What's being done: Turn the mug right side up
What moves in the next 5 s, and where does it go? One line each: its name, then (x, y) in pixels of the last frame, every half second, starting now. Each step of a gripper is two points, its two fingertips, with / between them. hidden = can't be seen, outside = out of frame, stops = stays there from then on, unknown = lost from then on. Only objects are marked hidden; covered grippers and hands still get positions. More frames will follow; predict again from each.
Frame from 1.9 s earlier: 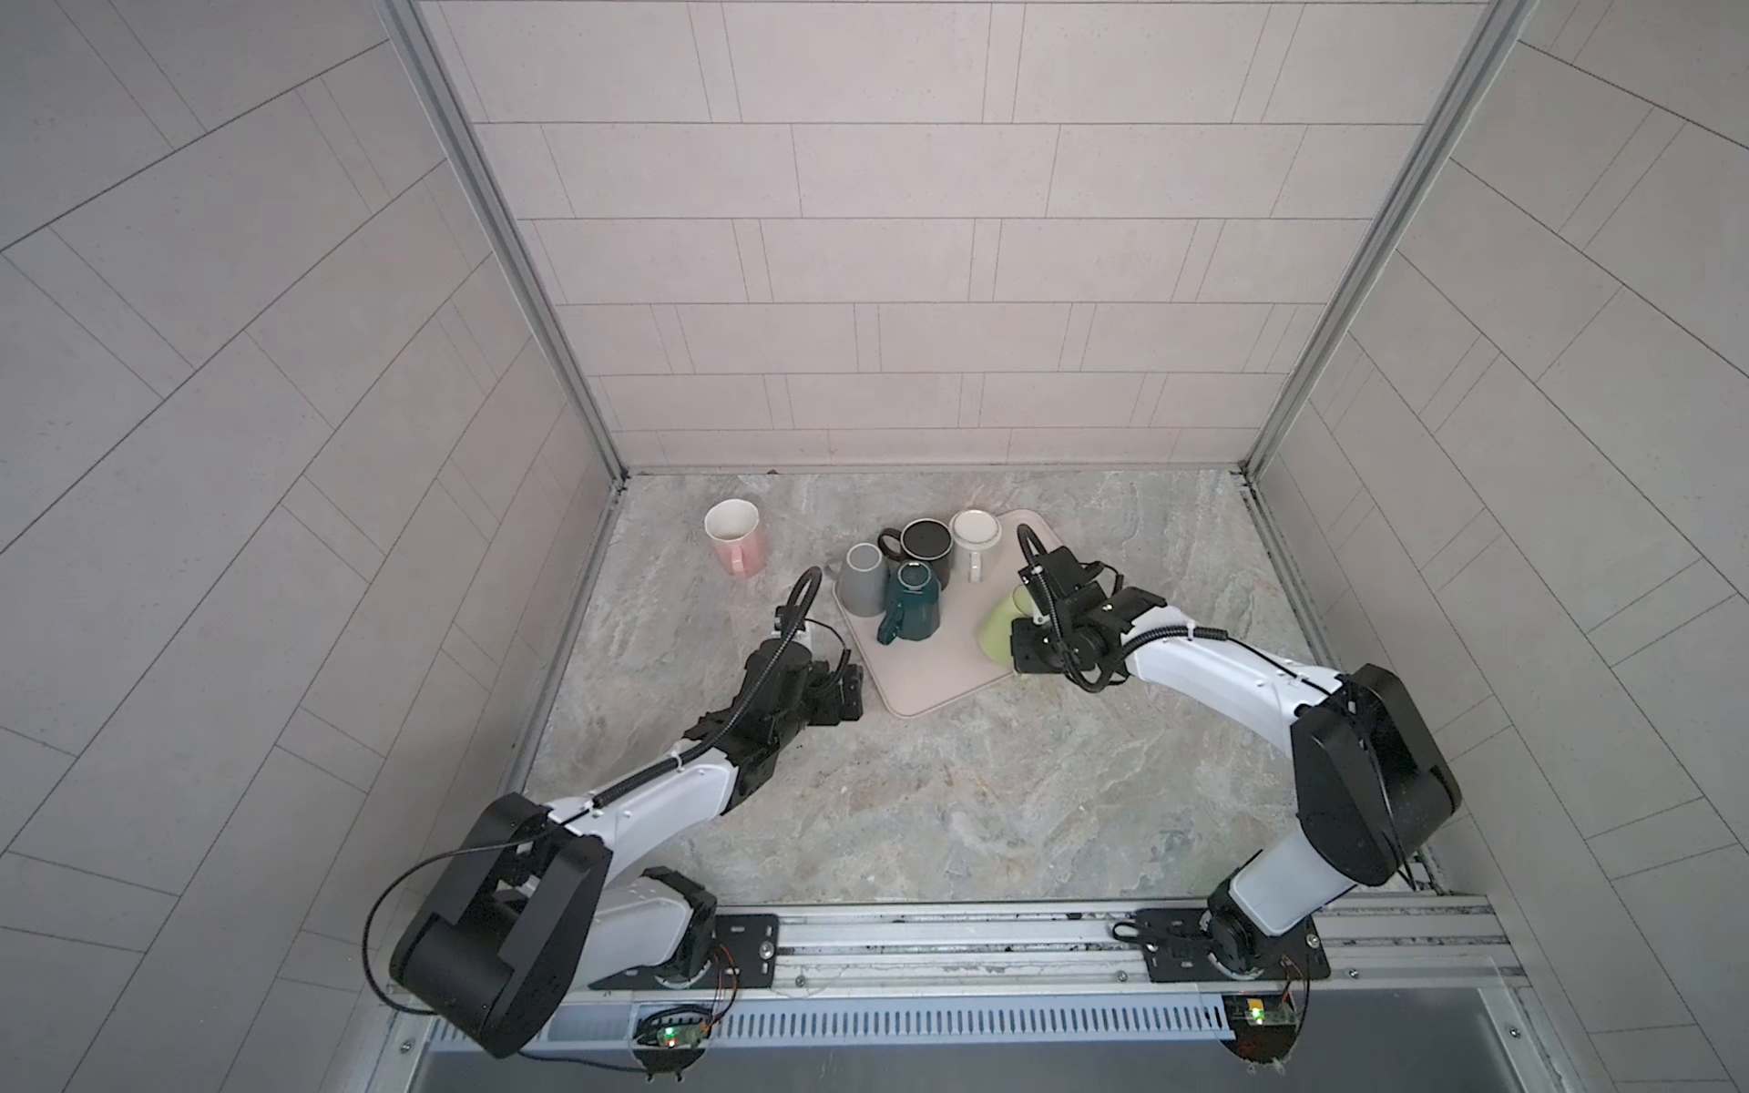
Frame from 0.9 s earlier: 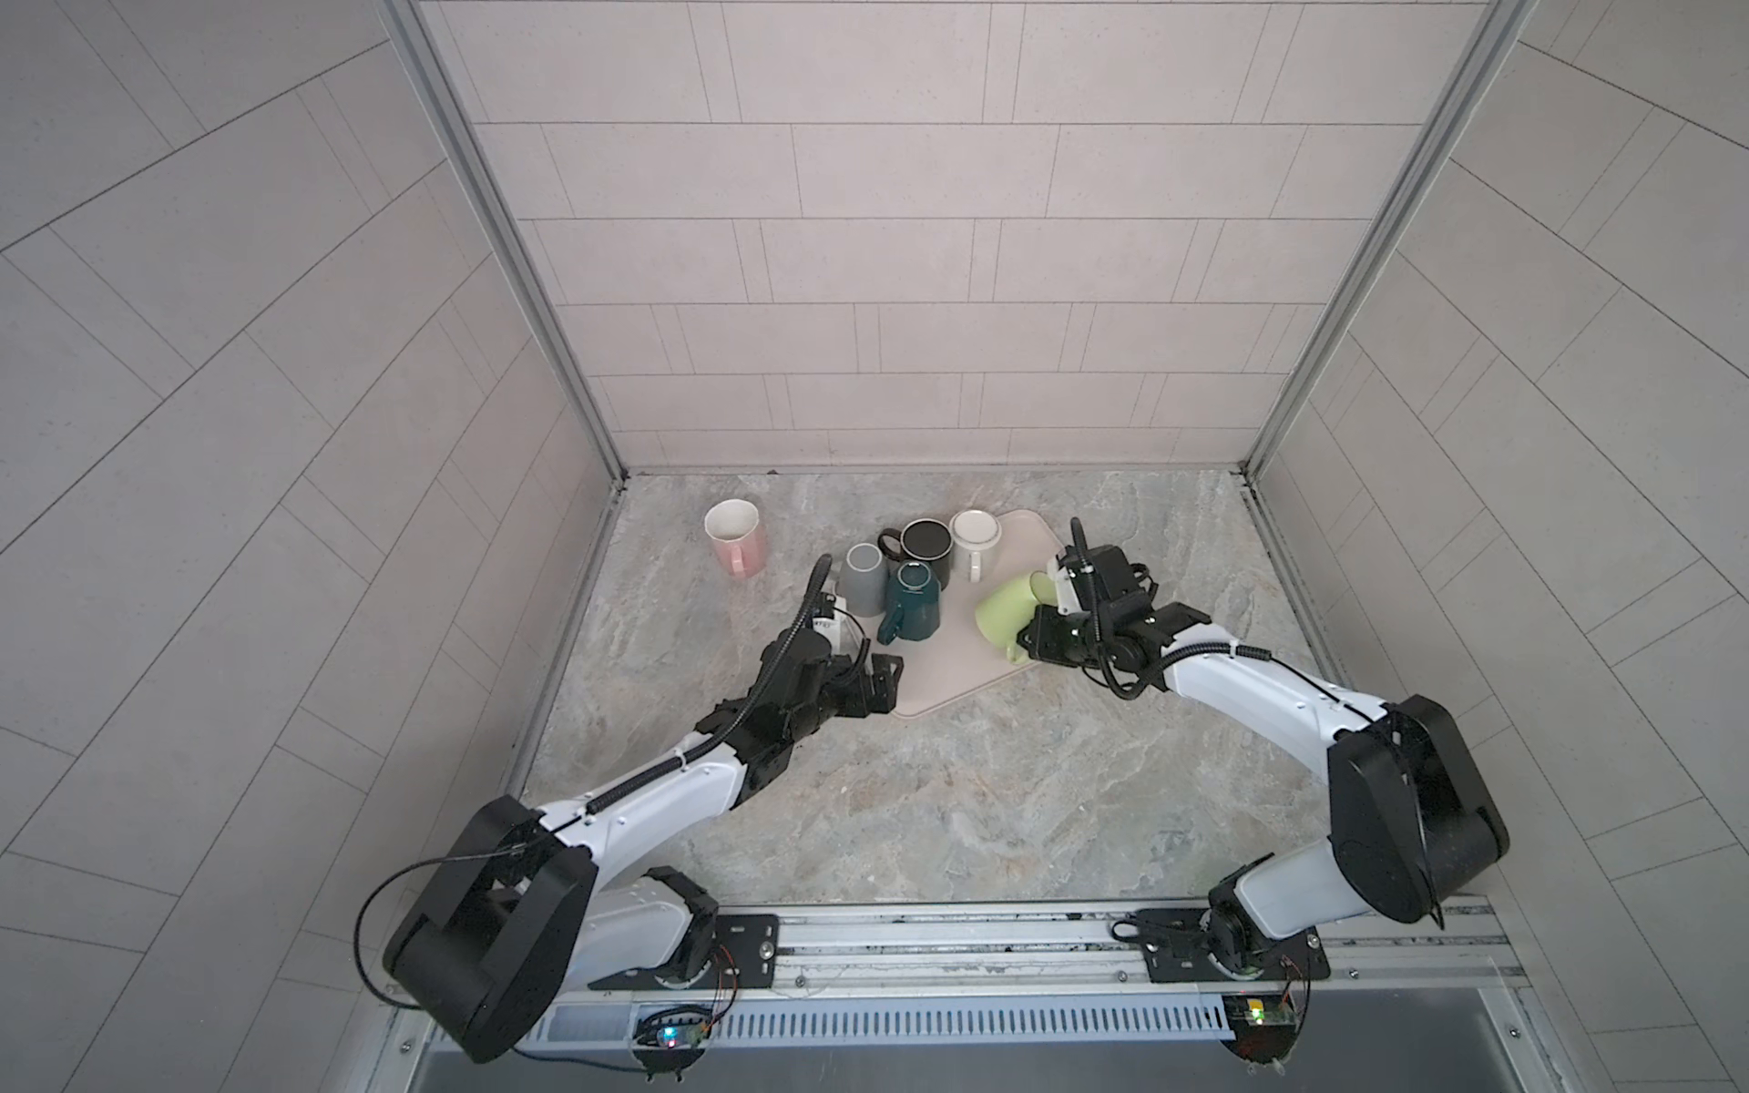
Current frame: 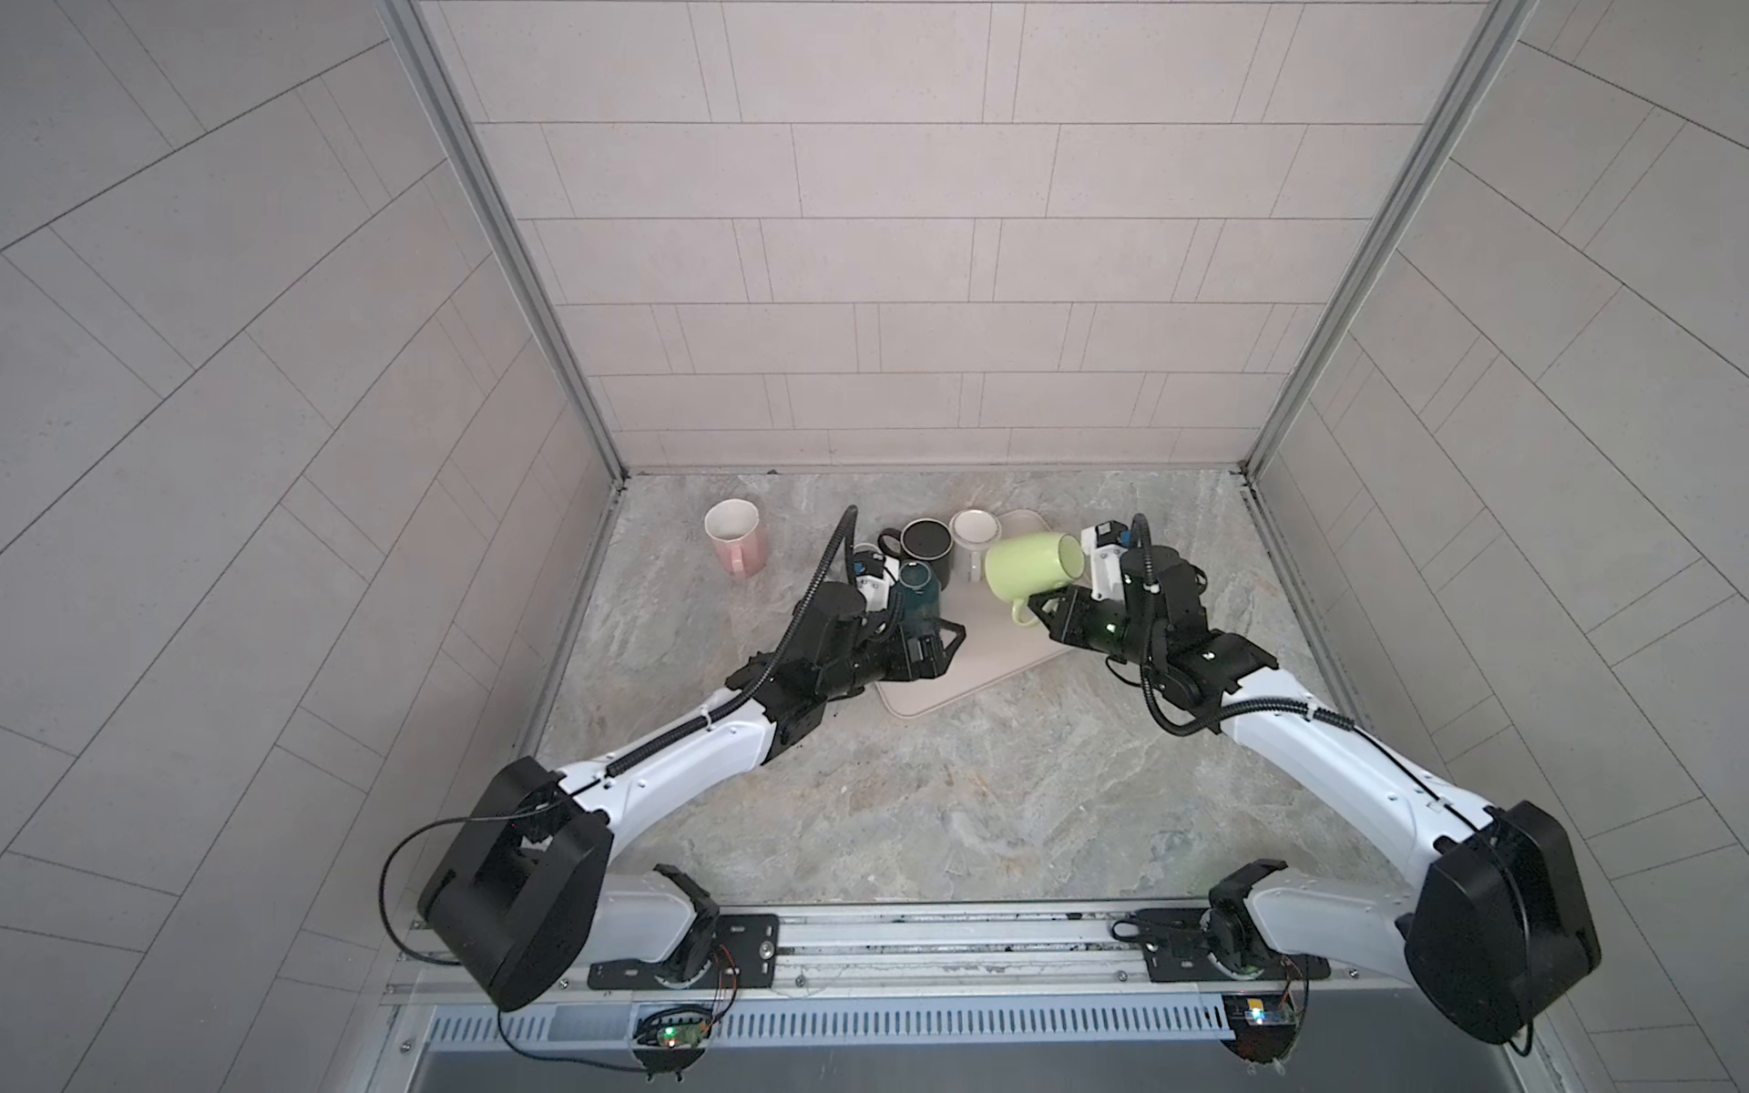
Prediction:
light green mug: (1033, 568) (1036, 562) (1036, 552) (1030, 542) (1024, 539) (1020, 537) (1017, 536) (1012, 536) stops
left gripper: (965, 628)/(943, 669) (975, 615)/(951, 658) (985, 600)/(960, 644) (1001, 586)/(971, 626) (1013, 579)/(981, 614) (1009, 576)/(983, 608) (1006, 574)/(986, 600) (1001, 576)/(989, 592) stops
right gripper: (1028, 598)/(1033, 609) (1028, 592)/(1033, 603) (1024, 582)/(1030, 593) (1018, 573)/(1024, 584) (1016, 572)/(1021, 583) (1012, 572)/(1018, 583) (1009, 569)/(1014, 580) (1004, 571)/(1010, 581) stops

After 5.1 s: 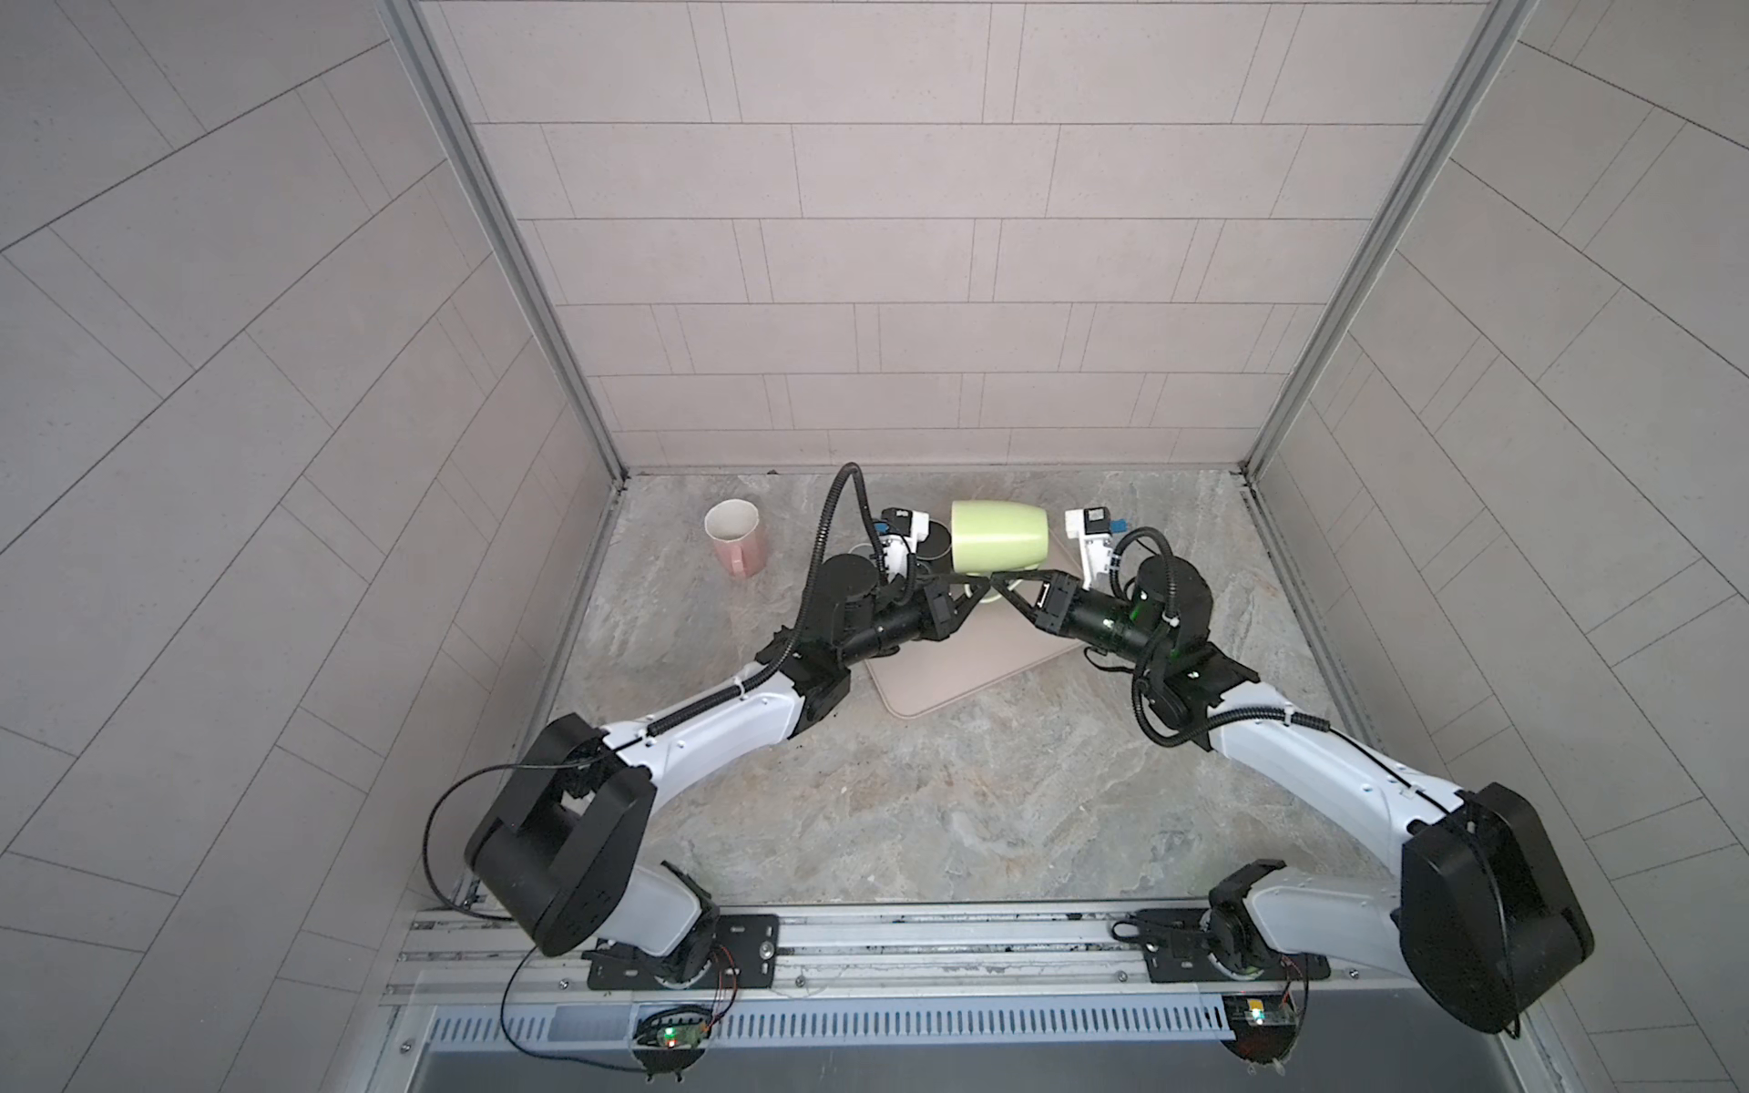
light green mug: (1000, 538) (996, 540) (989, 544) (981, 549) (973, 555) (967, 555) (959, 566) (921, 560) (855, 552) (803, 546) (795, 544)
left gripper: (989, 579)/(984, 590) (987, 581)/(982, 592) (987, 586)/(980, 598) (987, 594)/(979, 607) (981, 604)/(973, 615) (973, 604)/(965, 615) (951, 604)/(943, 615) (910, 587)/(913, 601) (844, 582)/(853, 593) (803, 577)/(814, 579) (801, 566)/(812, 568)
right gripper: (995, 574)/(1000, 587) (991, 574)/(998, 591) (989, 577)/(999, 598) (987, 582)/(1001, 607) (981, 587)/(1000, 615) (984, 590)/(1008, 623) (1011, 590)/(1047, 637) (1022, 601)/(1058, 648) stops

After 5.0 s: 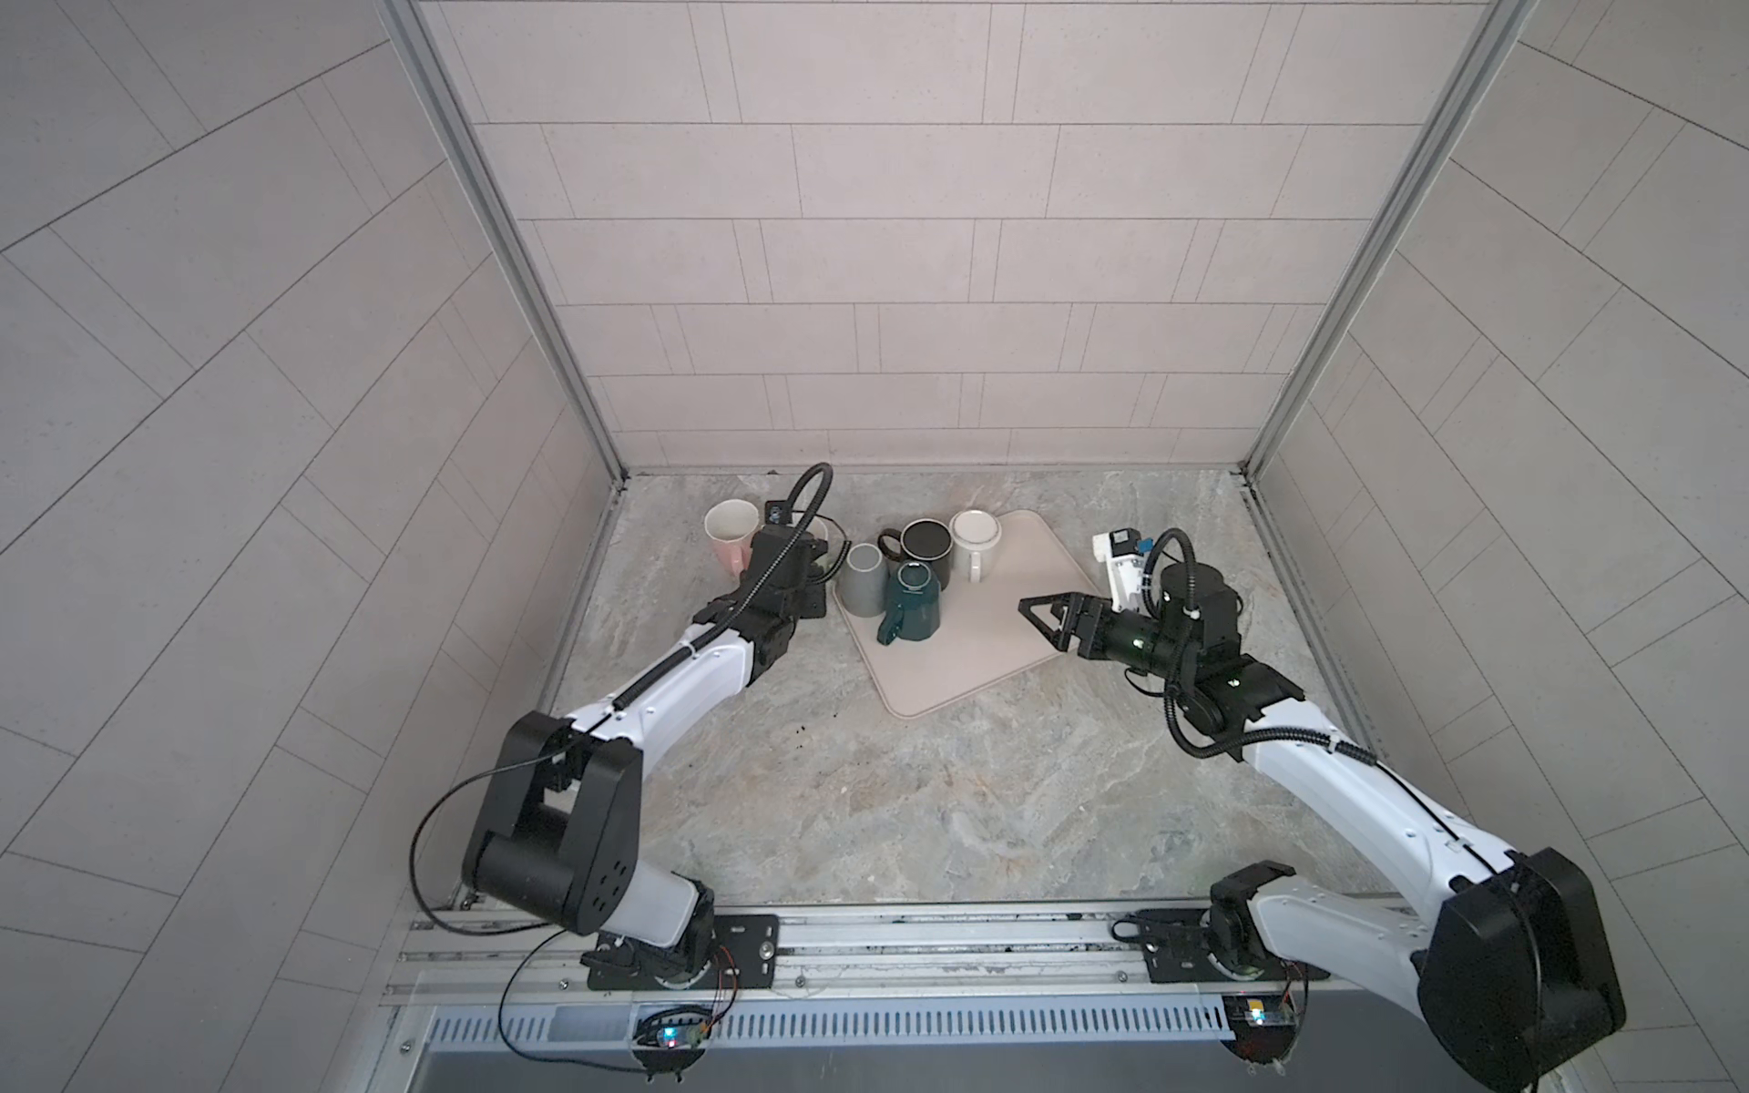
left gripper: (801, 566)/(812, 568) (797, 560)/(809, 563) (793, 557)/(813, 560) (782, 555)/(830, 561) (788, 566)/(843, 572) (807, 611)/(864, 616) (815, 633)/(873, 638) stops
right gripper: (1019, 601)/(1058, 648) (1026, 617)/(1048, 653) (1036, 625)/(1041, 653) (1039, 619)/(1039, 650) (1042, 612)/(1043, 651) (1047, 614)/(1049, 652) (1048, 617)/(1050, 656) (1047, 620)/(1047, 661) (1019, 634)/(1026, 675) (993, 649)/(1007, 691) (973, 660)/(992, 707)

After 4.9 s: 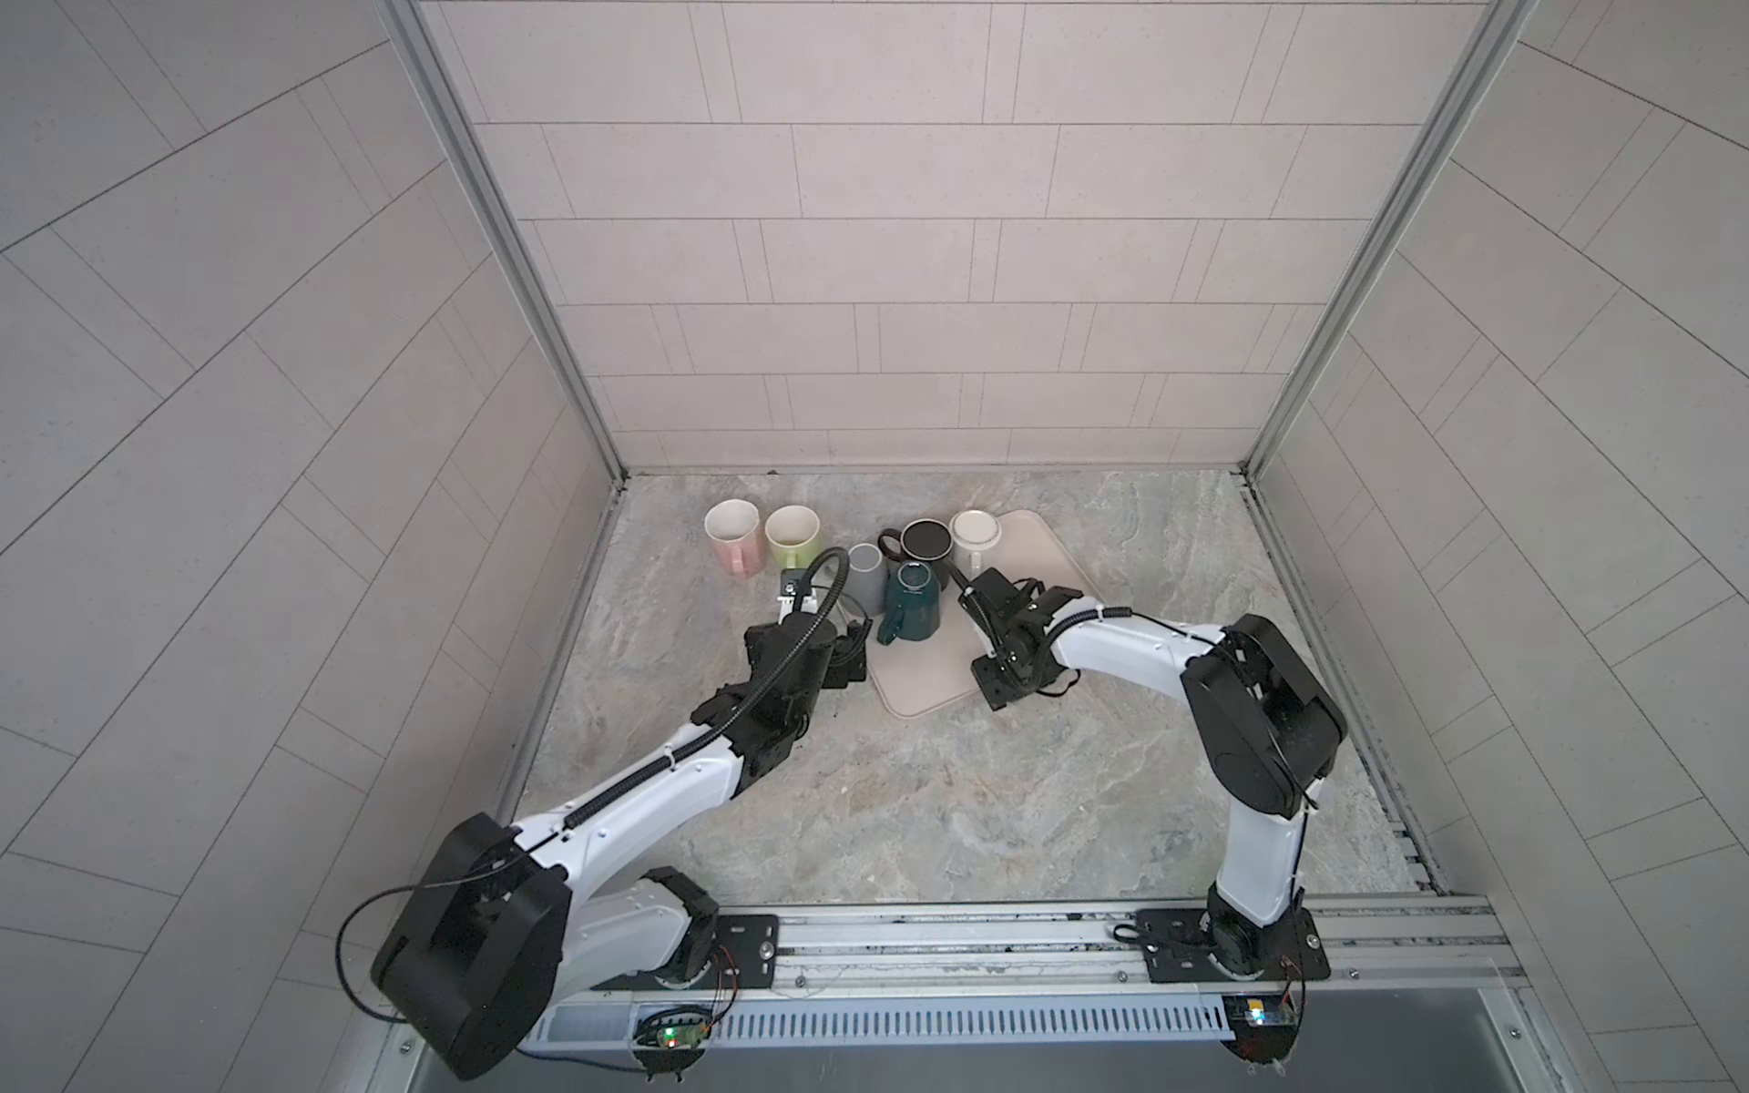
right gripper: (973, 661)/(992, 708) (973, 656)/(992, 702) (984, 634)/(987, 675) (1000, 623)/(996, 661) (1007, 618)/(1004, 656) (1015, 622)/(1012, 662) (1026, 625)/(1021, 666) (1039, 628)/(1030, 669) (1036, 622)/(1028, 663) stops

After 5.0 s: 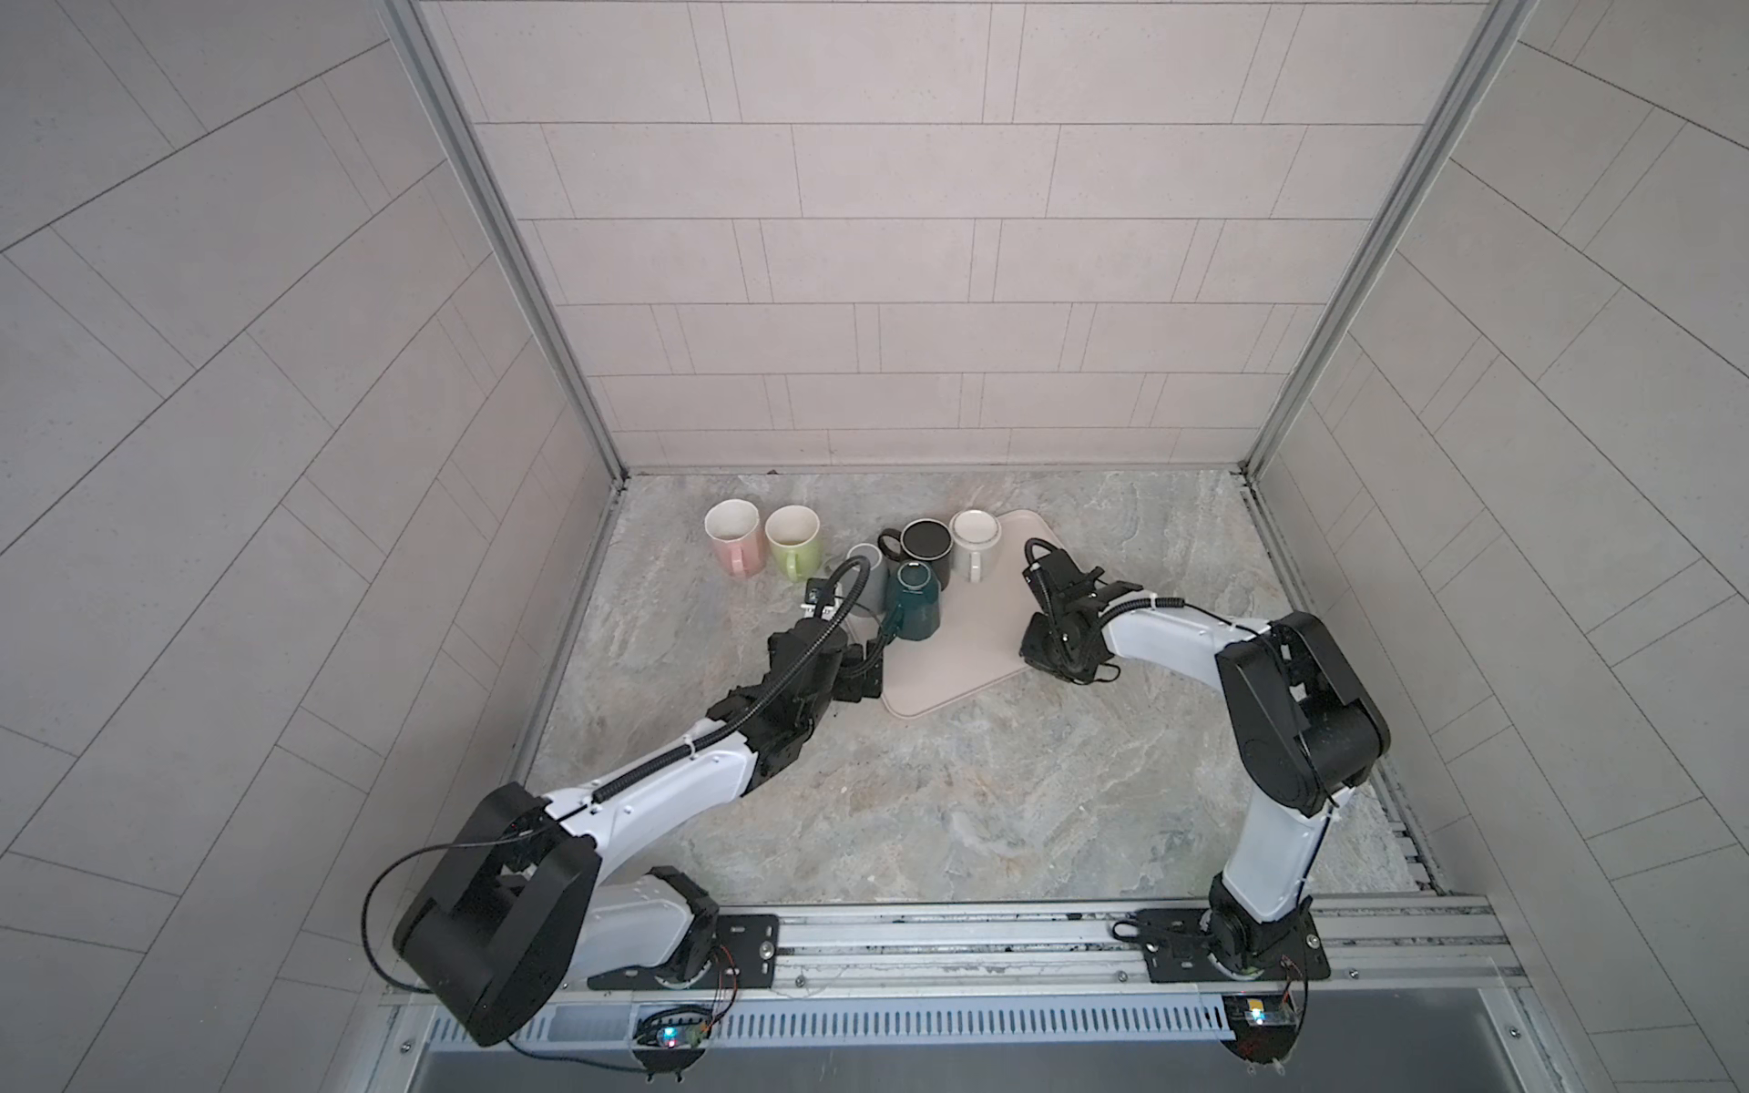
left gripper: (831, 648)/(883, 669) (831, 648)/(883, 669) (831, 648)/(883, 669) (853, 642)/(891, 669) (877, 634)/(911, 659) (918, 640)/(949, 668) (923, 638)/(954, 663) (896, 631)/(927, 651) (890, 630)/(912, 646) stops
right gripper: (1036, 618)/(1025, 656) (1030, 623)/(1022, 664) (1033, 659)/(1036, 702) (989, 623)/(995, 656) (1022, 650)/(1044, 693) (1047, 659)/(1072, 705) (1052, 654)/(1078, 700) (1049, 652)/(1077, 698) (1054, 660)/(1082, 706) (1053, 668)/(1081, 713) (1044, 674)/(1075, 718)

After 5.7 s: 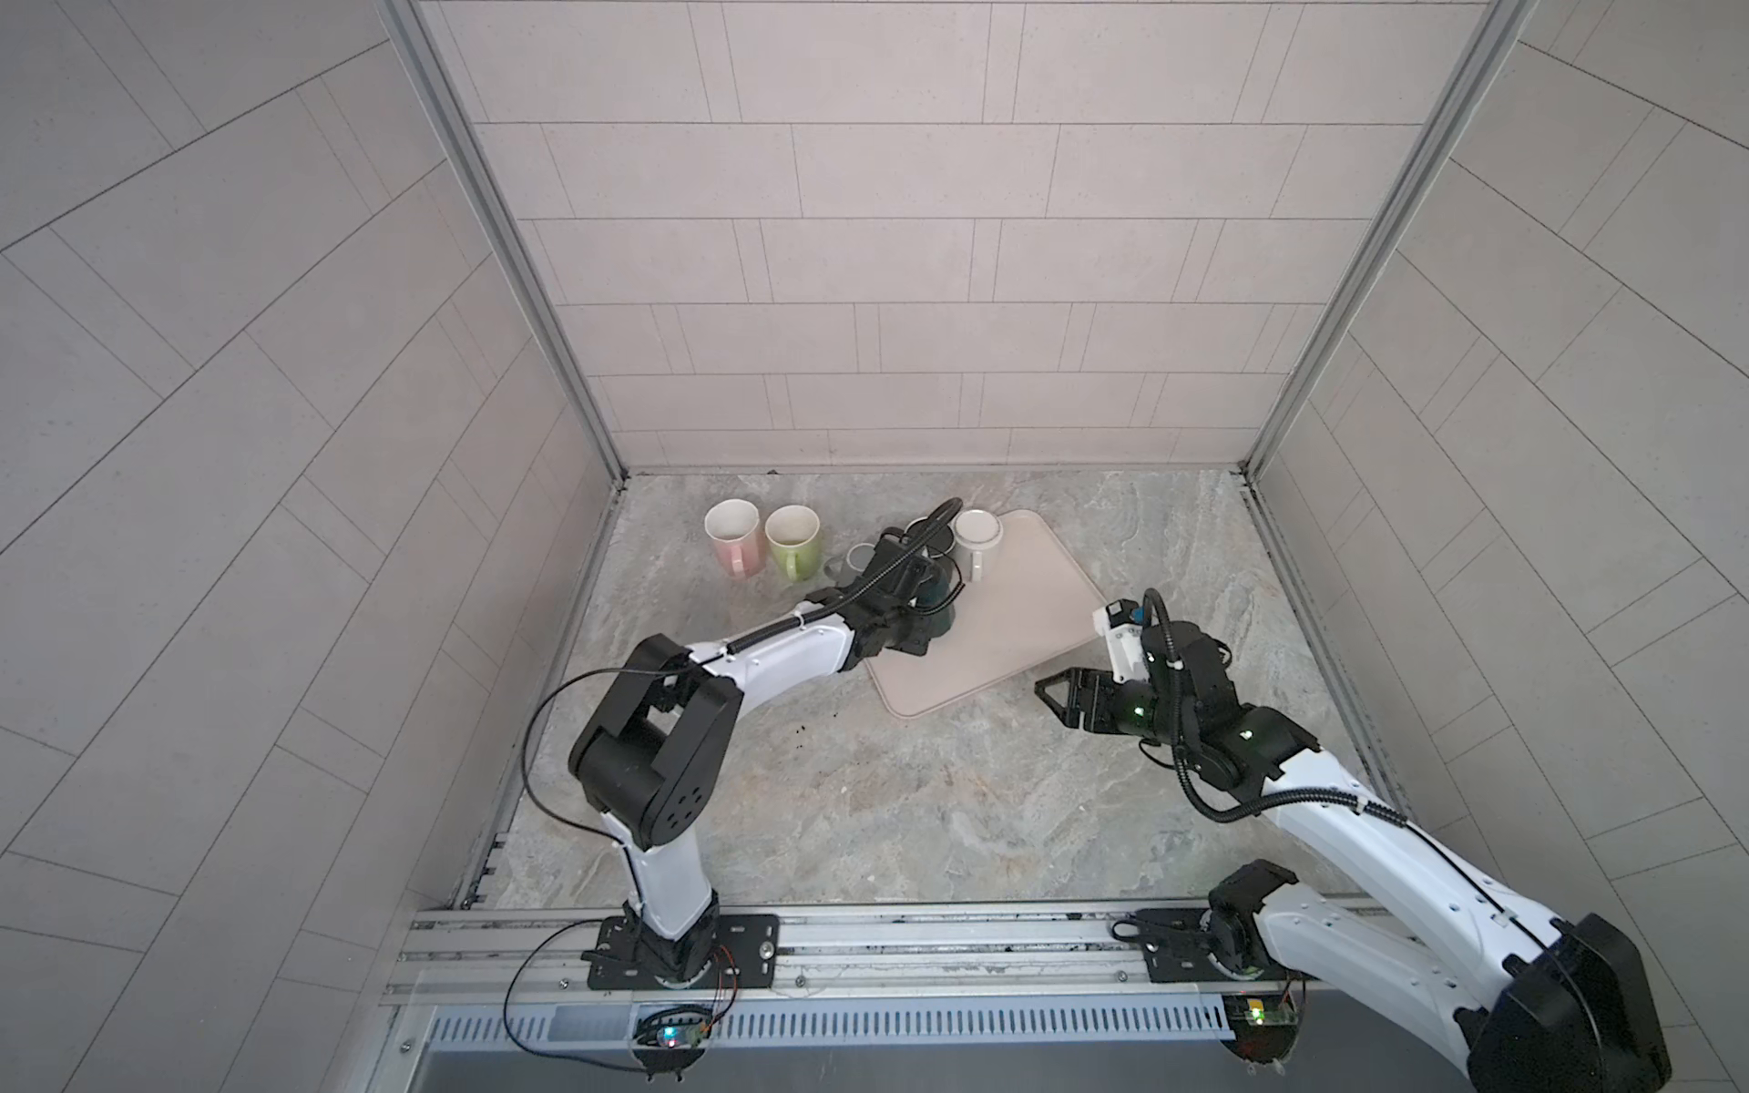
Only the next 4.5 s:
dark teal mug: (926, 598) (955, 565) (979, 537) (980, 528) (982, 521) (987, 518) stops
left gripper: (905, 631)/(915, 639) (941, 599)/(944, 609) (970, 572)/(968, 583) (972, 564)/(969, 575) (974, 557)/(971, 568) (981, 553)/(976, 564) stops
right gripper: (1033, 683)/(1066, 724) (1010, 628)/(1040, 669) (992, 583)/(1018, 623) (992, 572)/(1013, 611) (992, 564)/(1008, 602) (990, 571)/(1004, 605) (987, 571)/(1000, 601) (982, 567)/(996, 591) (978, 563)/(992, 581) (978, 560)/(987, 572)

